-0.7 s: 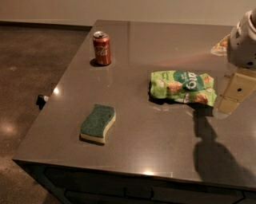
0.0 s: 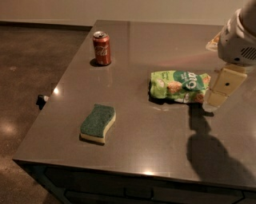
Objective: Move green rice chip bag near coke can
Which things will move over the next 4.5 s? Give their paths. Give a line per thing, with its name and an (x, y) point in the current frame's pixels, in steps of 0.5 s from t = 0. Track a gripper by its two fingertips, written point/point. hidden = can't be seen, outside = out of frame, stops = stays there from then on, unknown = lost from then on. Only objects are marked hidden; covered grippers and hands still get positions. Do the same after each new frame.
green rice chip bag: (183, 88) (183, 88) (183, 88) (183, 88) (180, 85) (172, 81) (155, 74) (140, 67) (130, 63) (124, 59)
robot gripper: (208, 109)/(208, 48) (196, 104)/(198, 55) (185, 98)/(189, 62) (187, 96)/(189, 68) (184, 90)/(185, 74) (176, 82)/(177, 75) (159, 74)/(161, 68) (144, 67)/(145, 61) (133, 62)/(135, 56) (126, 59)/(127, 53)

